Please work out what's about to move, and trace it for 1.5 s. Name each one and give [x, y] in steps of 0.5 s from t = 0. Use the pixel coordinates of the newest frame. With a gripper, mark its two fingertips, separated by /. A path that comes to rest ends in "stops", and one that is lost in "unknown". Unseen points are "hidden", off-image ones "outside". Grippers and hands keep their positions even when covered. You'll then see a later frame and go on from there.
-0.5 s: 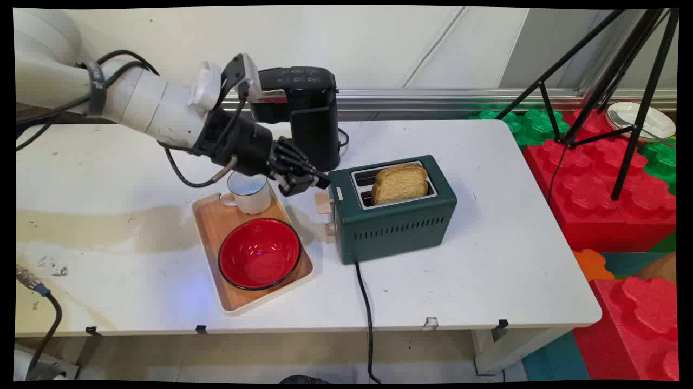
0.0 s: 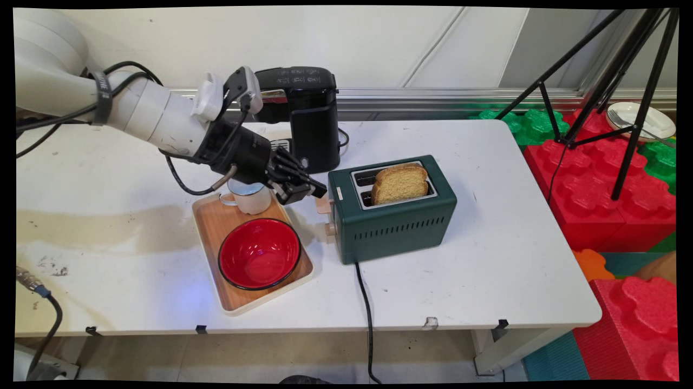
beige toaster lever: [323, 203] [323, 203] [324, 207] [326, 218]
black robot gripper: [323, 196]/[326, 190] [326, 198]/[329, 192] [330, 204]/[334, 199] [328, 216]/[331, 211]

